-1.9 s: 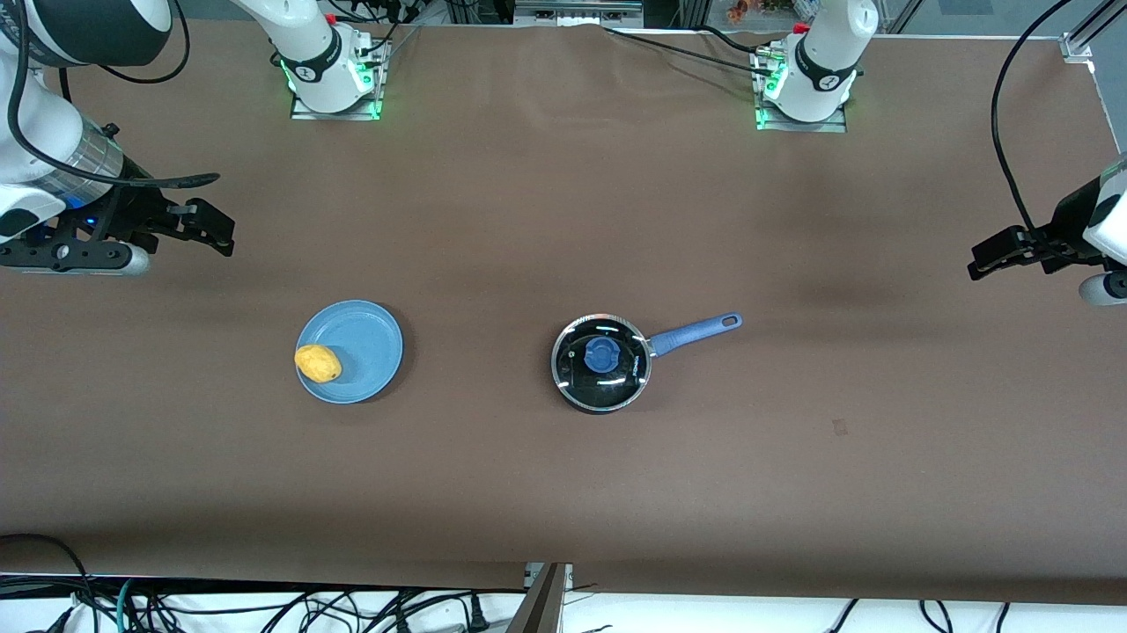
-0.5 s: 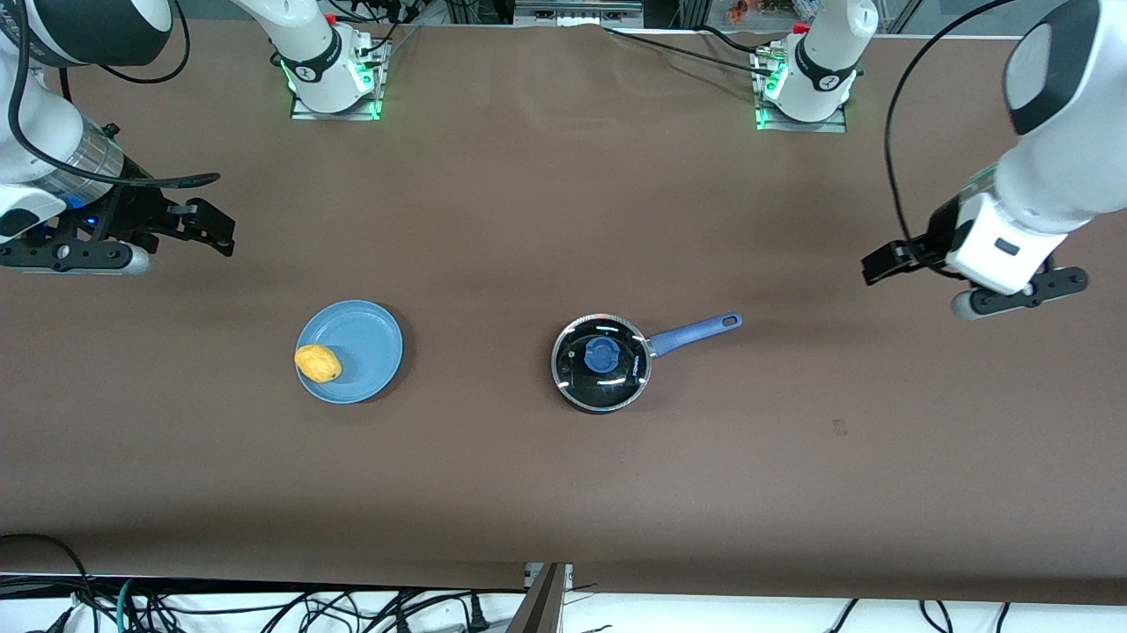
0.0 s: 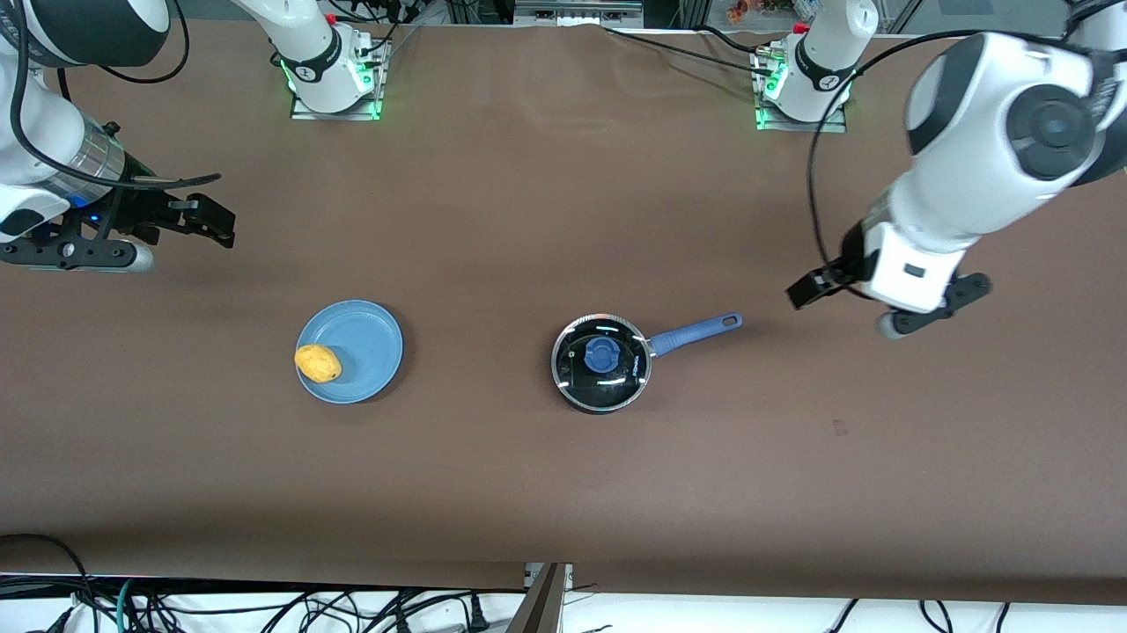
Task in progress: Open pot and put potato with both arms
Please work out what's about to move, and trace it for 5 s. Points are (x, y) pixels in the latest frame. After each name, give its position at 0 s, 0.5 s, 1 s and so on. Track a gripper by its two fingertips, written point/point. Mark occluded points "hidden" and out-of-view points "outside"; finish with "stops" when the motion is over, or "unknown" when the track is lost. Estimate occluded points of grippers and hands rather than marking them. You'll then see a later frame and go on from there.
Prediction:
yellow potato: (317, 362) (317, 362) (317, 362) (317, 362) (319, 365) (321, 368) (321, 372) (323, 373) (316, 369) (304, 363) (278, 335)
robot's left gripper: (798, 302)/(851, 277) (701, 318)/(747, 287) (665, 340)/(704, 303) (630, 341)/(663, 300) (604, 350)/(630, 308) (594, 360)/(615, 317) (591, 367)/(610, 324) (591, 374)/(609, 331) stops
robot's right gripper: (160, 239)/(228, 242) (192, 258)/(257, 259) (230, 292)/(290, 289) (266, 348)/(320, 340) (289, 364)/(339, 355) (298, 365)/(346, 357) (301, 362)/(347, 354) (308, 361)/(342, 356) (310, 362)/(339, 357) (299, 363)/(329, 358) (264, 325)/(299, 320)

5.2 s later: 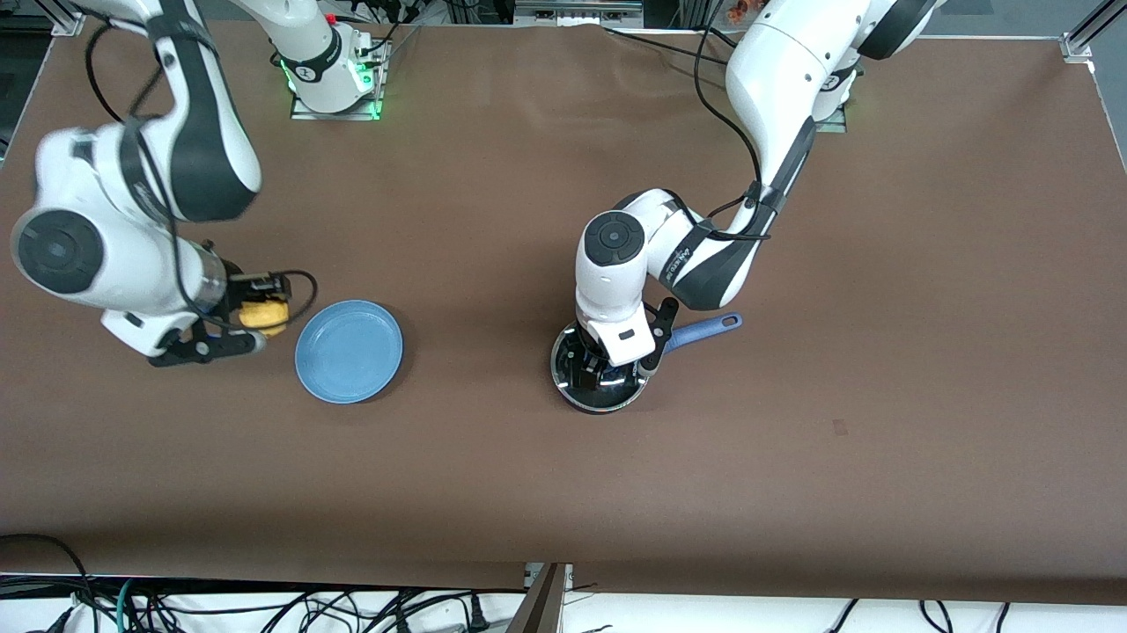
yellow potato: (262, 315) (254, 304) (261, 304) (323, 308) (420, 313) (525, 321) (592, 335) (592, 343) (592, 352) stops
glass lid with blue knob: (600, 362) (601, 366) (610, 363) (645, 354) (688, 345) (769, 336) (855, 342) (873, 365) (892, 387) (891, 386) (870, 376)
robot's left gripper: (593, 382)/(609, 341) (598, 377)/(607, 355) (607, 374)/(614, 353) (629, 369)/(639, 348) (684, 356)/(698, 335) (766, 347)/(786, 328) (844, 351)/(868, 337) (880, 370)/(904, 360) (886, 396)/(910, 387) (882, 392)/(905, 385) (861, 382)/(883, 377)
robot's right gripper: (245, 302)/(281, 297) (235, 290)/(273, 285) (242, 290)/(280, 284) (256, 288)/(293, 282) (400, 293)/(434, 295) (527, 300)/(556, 309) (585, 317)/(612, 327) (572, 321)/(610, 337) (496, 333)/(545, 348) (356, 289)/(415, 297) (276, 264)/(338, 266)

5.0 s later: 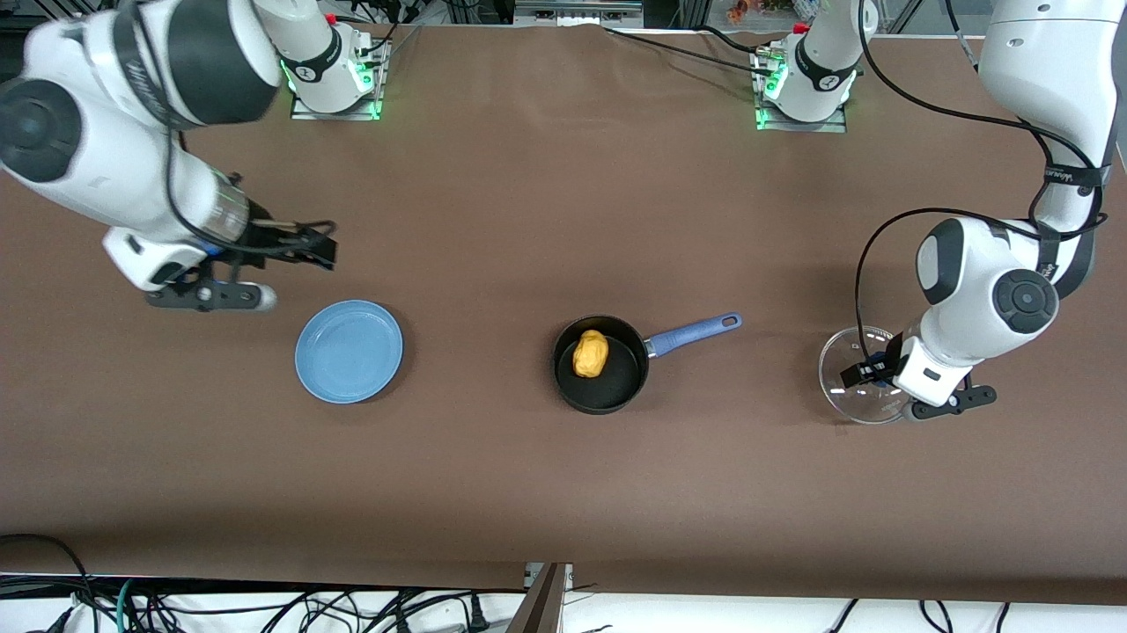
glass lid with blue knob: (868, 375) (861, 368) (850, 366) stops
robot's left gripper: (860, 381)/(882, 376) (856, 372)/(877, 367) (842, 371)/(863, 367) (836, 373)/(870, 365) (839, 378)/(879, 370) (854, 388)/(896, 378) (877, 379)/(924, 368) (904, 362)/(955, 348) (927, 339)/(983, 326) (950, 322)/(1015, 308) (952, 320)/(1018, 306)
robot's right gripper: (268, 262)/(329, 263) (205, 236)/(271, 233) (194, 226)/(258, 222) (184, 218)/(250, 212) (175, 223)/(242, 217) (167, 234)/(235, 229) stops

